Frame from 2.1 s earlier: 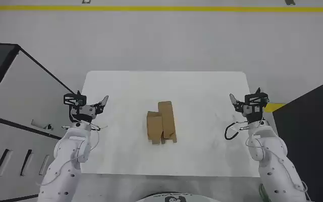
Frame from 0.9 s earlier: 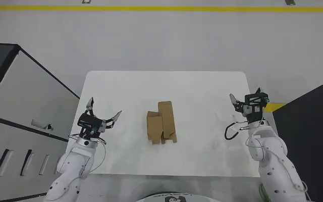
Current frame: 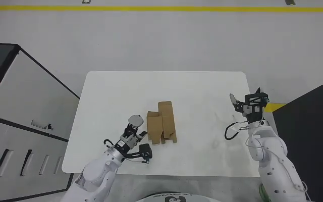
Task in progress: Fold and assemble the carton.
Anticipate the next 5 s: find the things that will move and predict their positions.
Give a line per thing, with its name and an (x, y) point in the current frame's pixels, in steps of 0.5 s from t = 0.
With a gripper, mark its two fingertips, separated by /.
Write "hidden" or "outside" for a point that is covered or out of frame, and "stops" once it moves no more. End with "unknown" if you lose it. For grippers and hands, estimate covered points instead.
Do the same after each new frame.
brown cardboard carton: (162, 123) (162, 123) (162, 123) (162, 123) (162, 123) (161, 121) (160, 119) (159, 118) (159, 116) (159, 115) (158, 114)
robot's left gripper: (138, 115)/(146, 133) (148, 120)/(151, 138) (159, 128)/(158, 145) (160, 129)/(159, 148) (161, 129)/(160, 147) (162, 128)/(160, 143) (159, 129)/(158, 138) (155, 126)/(153, 135) (151, 124)/(151, 131) (148, 121)/(150, 128) (150, 119)/(152, 127)

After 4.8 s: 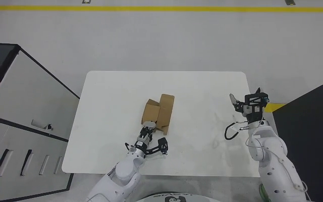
brown cardboard carton: (158, 114) (158, 113) (158, 112) (158, 112) (158, 112) (158, 112) (158, 112) (166, 117) (172, 115) (176, 113) (183, 104)
robot's left gripper: (151, 120)/(153, 129) (150, 118)/(152, 127) (148, 118)/(150, 127) (149, 116)/(152, 125) (145, 116)/(148, 125) (145, 115)/(148, 122) (147, 114)/(147, 115) (154, 116)/(154, 116) (160, 116)/(160, 117) (155, 112)/(155, 113) (160, 100)/(161, 100)

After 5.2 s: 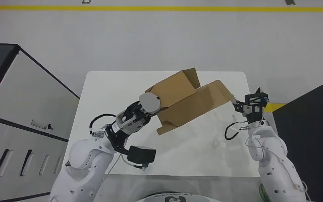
brown cardboard carton: (186, 99) (184, 97) (174, 86) (170, 83) (171, 87) (166, 88) (157, 77) (157, 76) (167, 89) (174, 97) (179, 109)
robot's left gripper: (159, 97)/(159, 97) (159, 97)/(159, 97) (144, 82)/(145, 83) (140, 79)/(140, 79) (139, 81)/(140, 82) (138, 78)/(138, 78) (131, 71)/(132, 71) (129, 68)/(130, 68) (136, 80)/(137, 80) (152, 99)/(152, 99) (156, 102)/(156, 102)

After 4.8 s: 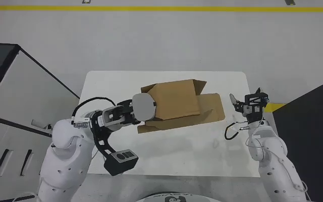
brown cardboard carton: (179, 105) (179, 115) (180, 118) (186, 118) (192, 120) (185, 110) (180, 102) (179, 103) (180, 105) (182, 105) (178, 104)
robot's left gripper: (156, 103)/(156, 103) (160, 117)/(161, 117) (162, 124)/(162, 123) (165, 133)/(165, 132) (167, 138)/(167, 138) (158, 124)/(159, 124) (158, 110)/(158, 110) (164, 107)/(164, 107) (168, 110)/(168, 110) (170, 109)/(170, 109) (162, 106)/(162, 106)
robot's right gripper: (227, 95)/(260, 90) (227, 95)/(260, 90) (227, 95)/(260, 90) (227, 95)/(260, 90) (227, 95)/(260, 90) (227, 95)/(260, 90) (227, 95)/(260, 89) (229, 100)/(255, 85) (232, 109)/(242, 90) (233, 110)/(238, 92) (258, 99)/(234, 89)

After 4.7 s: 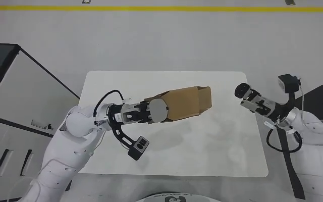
brown cardboard carton: (179, 104) (177, 104) (176, 103) (176, 104) (176, 105) (177, 107) (177, 107) (178, 108) (179, 109) (180, 110) (182, 111)
robot's left gripper: (168, 108)/(168, 108) (162, 106)/(162, 106) (164, 108)/(164, 107) (165, 106)/(165, 106) (165, 110)/(165, 110) (166, 110)/(166, 110) (167, 111)/(167, 111) (167, 112)/(167, 112) (167, 111)/(168, 111) (170, 113)/(170, 113) (169, 117)/(172, 112)
robot's right gripper: (241, 104)/(237, 88) (261, 101)/(231, 94) (260, 97)/(226, 93) (244, 89)/(208, 98) (232, 87)/(198, 102) (228, 91)/(195, 107) (223, 102)/(193, 112) (210, 109)/(189, 110) (197, 110)/(186, 110) (188, 108)/(186, 108) (188, 110)/(187, 110)

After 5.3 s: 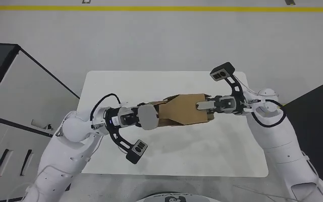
brown cardboard carton: (183, 110) (188, 111) (186, 107) (183, 105) (182, 104) (182, 104) (182, 104) (182, 104) (181, 103) (179, 102) (178, 98)
robot's left gripper: (155, 118)/(166, 105) (142, 111)/(156, 97) (152, 114)/(151, 94) (155, 114)/(149, 92) (155, 112)/(147, 91) (145, 91)/(142, 96) (134, 72)/(138, 98) (122, 61)/(137, 99) (123, 65)/(137, 106) (119, 62)/(136, 106) (124, 63)/(140, 106)
robot's right gripper: (194, 108)/(194, 108) (201, 104)/(201, 104) (197, 98)/(196, 99) (191, 97)/(191, 97) (189, 96)/(189, 96) (189, 96)/(189, 96) (189, 96)/(189, 96) (190, 97)/(189, 97) (190, 99)/(189, 99) (189, 99)/(189, 99) (187, 94)/(186, 94)

